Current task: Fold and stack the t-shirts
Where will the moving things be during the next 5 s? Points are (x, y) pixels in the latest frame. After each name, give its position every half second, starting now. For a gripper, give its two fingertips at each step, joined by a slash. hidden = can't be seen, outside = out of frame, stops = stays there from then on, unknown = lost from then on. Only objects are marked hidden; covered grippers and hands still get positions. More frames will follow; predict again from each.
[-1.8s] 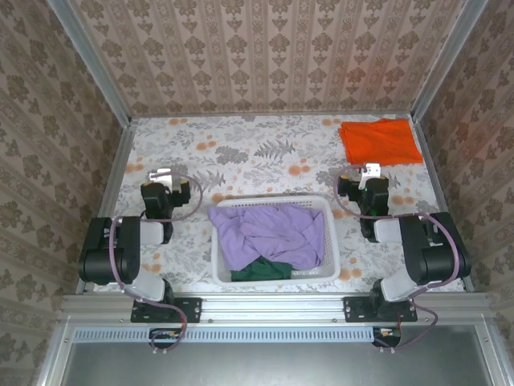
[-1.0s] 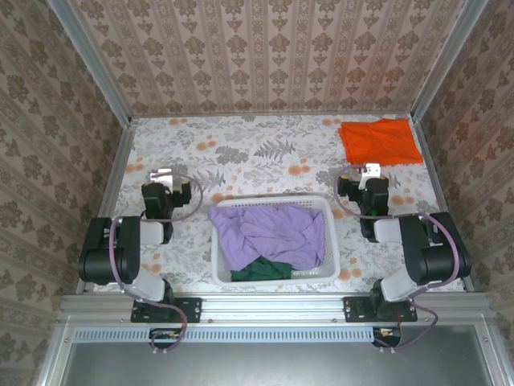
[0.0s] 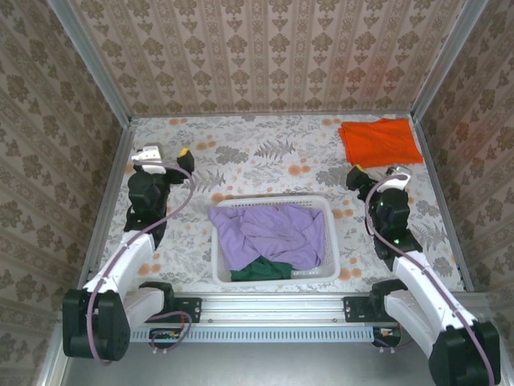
purple t-shirt: (269, 234) (268, 235) (266, 237) (264, 238) (263, 228) (248, 193) (218, 153) (196, 148) (173, 143) (188, 154) (256, 175)
white plastic basket: (275, 240) (273, 241) (271, 242) (268, 243) (267, 243) (263, 228) (245, 197) (214, 174) (183, 152) (177, 148) (177, 148)
green t-shirt: (268, 254) (267, 254) (265, 255) (262, 255) (261, 256) (259, 239) (256, 213) hidden hidden hidden (179, 153)
robot's left gripper: (154, 152)/(184, 149) (239, 151)/(263, 159) (271, 208)/(290, 225) (275, 225)/(280, 230) (280, 198)/(281, 199) (244, 141)/(245, 141) (156, 87)/(158, 88) (110, 74)/(111, 74) (117, 75)/(118, 75) (169, 70)/(170, 70) (284, 117)/(301, 116)
robot's right gripper: (358, 166)/(385, 177) (350, 196)/(370, 209) (336, 223)/(350, 229) (330, 227)/(345, 232) (325, 229)/(340, 234) (320, 234)/(325, 235) (297, 180)/(301, 181) (256, 154)/(260, 156) (205, 153)/(223, 164) (290, 134)/(309, 147) (331, 181)/(355, 191)

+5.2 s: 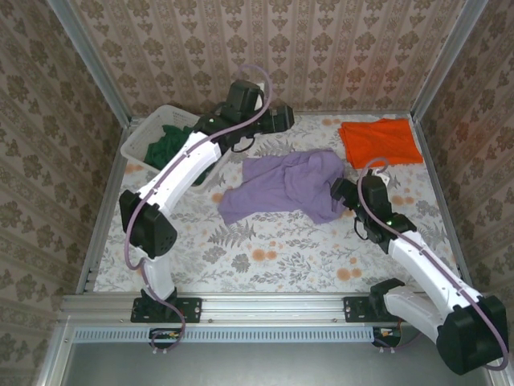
white plastic basket: (177, 148) (177, 148) (167, 147) (165, 147) (168, 148) (167, 154) (155, 167) (153, 167) (155, 166) (159, 160) (155, 147)
green t-shirt: (179, 153) (179, 153) (169, 153) (166, 154) (169, 154) (169, 159) (158, 172) (157, 172) (159, 171) (162, 165) (158, 151)
robot's left gripper: (262, 121)/(289, 118) (238, 128)/(260, 128) (225, 135)/(245, 136) (214, 137)/(235, 138) (211, 143)/(223, 142) (225, 166)/(231, 168) (191, 183)/(210, 182) (194, 166)/(212, 160) (195, 179)/(212, 177) (199, 177)/(204, 177) (181, 173)/(184, 174)
robot's right gripper: (339, 184)/(365, 197) (334, 192)/(359, 205) (332, 193)/(356, 205) stops

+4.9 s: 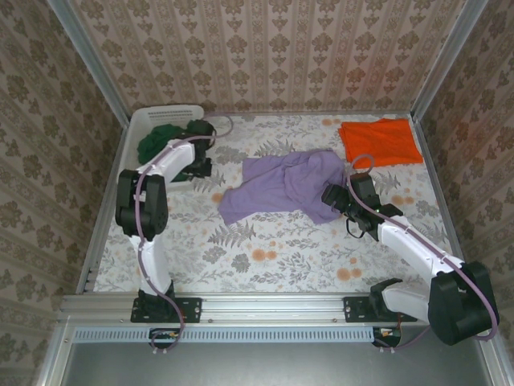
purple t-shirt: (288, 185) (288, 185) (288, 185) (288, 185) (288, 185) (288, 185) (288, 185) (288, 184) (285, 189) (278, 204) (268, 200)
white plastic basket: (164, 148) (136, 145) stops
green t-shirt: (166, 151) (141, 149) stops
robot's left gripper: (193, 174)/(197, 175) (167, 171)/(171, 172) (153, 169)/(158, 171) (167, 151)/(186, 159) (218, 152)/(245, 159) (222, 214)/(245, 218) (217, 221)/(235, 224) (231, 221)/(231, 221) (224, 198)/(224, 198) (182, 169)/(182, 169) (176, 154)/(176, 154)
robot's right gripper: (329, 194)/(352, 206) (329, 194)/(352, 206) (329, 194)/(352, 206) (329, 195)/(352, 207) (331, 196)/(352, 208) (316, 210)/(333, 217) (316, 219)/(327, 222) (323, 217)/(324, 217) (336, 190)/(337, 190) (367, 162)/(368, 162) (348, 155)/(349, 155)

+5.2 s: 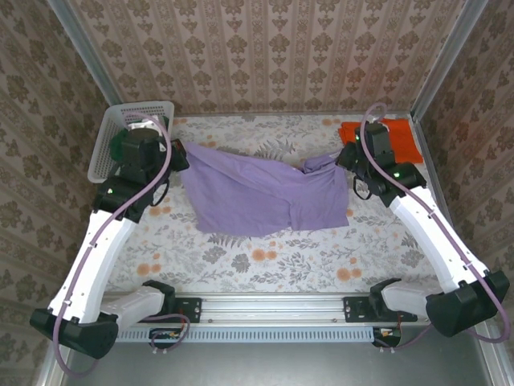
purple t-shirt: (263, 192) (266, 147) (274, 185) (276, 192) (276, 192) (275, 192) (270, 191) (260, 187) stops
robot's left gripper: (179, 146)/(179, 146) (178, 97)/(178, 97) (181, 195)/(192, 191) (212, 165)/(232, 160) (223, 152)/(242, 153) (230, 151)/(234, 151) (200, 139)/(200, 139) (180, 120)/(197, 118) (202, 152)/(219, 150) (201, 196)/(216, 193) (186, 197)/(202, 194)
robot's right gripper: (350, 151)/(351, 152) (362, 112)/(363, 113) (345, 155)/(350, 157) (347, 157)/(355, 160) (363, 161)/(374, 168) (360, 157)/(373, 165) (350, 144)/(365, 154) (302, 138)/(315, 143) (292, 138)/(304, 140) (293, 143)/(296, 143) (312, 132)/(314, 133)

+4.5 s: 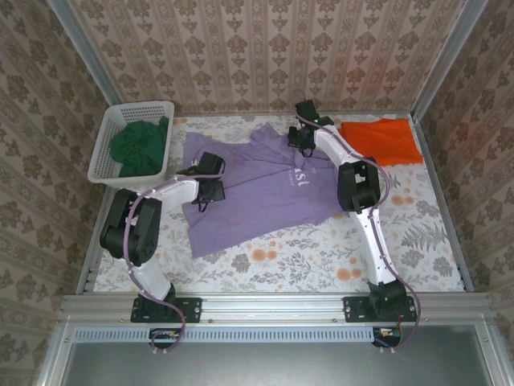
purple t-shirt: (260, 187) (260, 186) (260, 184) (260, 183) (260, 183) (260, 183) (259, 182) (256, 180) stops
robot's left gripper: (201, 196)/(216, 193) (186, 197)/(201, 194) (180, 197)/(197, 193) (194, 183)/(217, 179) (199, 229)/(218, 228) (202, 233)/(215, 231) (201, 227)/(201, 227) (200, 222)/(200, 222) (196, 222)/(204, 221) (200, 224)/(210, 223) (202, 241)/(213, 239)
robot's right gripper: (293, 143)/(296, 143) (313, 132)/(315, 133) (322, 114)/(329, 117) (345, 143)/(361, 154) (354, 212)/(368, 221) (347, 213)/(355, 218) (346, 201)/(347, 202) (332, 156)/(333, 158) (328, 146)/(336, 159) (340, 160)/(345, 165) (334, 165)/(337, 168)

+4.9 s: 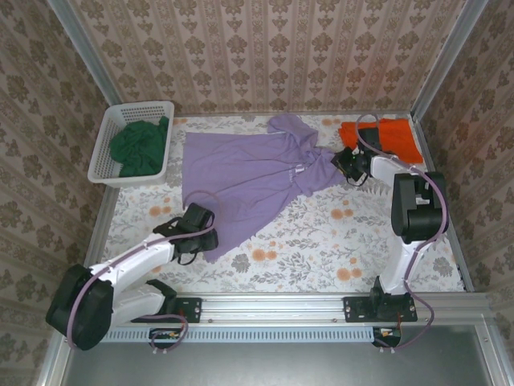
purple t-shirt: (253, 179) (256, 178) (259, 178) (265, 187) (269, 194) (272, 197) (272, 197) (275, 196) (273, 196) stops
robot's left gripper: (201, 241)/(212, 239) (208, 236)/(208, 236) (202, 228)/(202, 228) (199, 231)/(199, 231) (190, 228)/(196, 225) (199, 207)/(207, 204) (210, 211)/(218, 209) (203, 209)/(210, 206) (199, 208)/(205, 205) stops
robot's right gripper: (334, 163)/(338, 168) (336, 169)/(337, 170) (346, 176)/(346, 176) (354, 231)/(354, 232) (360, 250)/(366, 263) (359, 219)/(366, 228) (327, 191)/(331, 194) (339, 189)/(343, 193) (362, 195)/(367, 201) (356, 172)/(365, 181) (316, 147)/(331, 153)

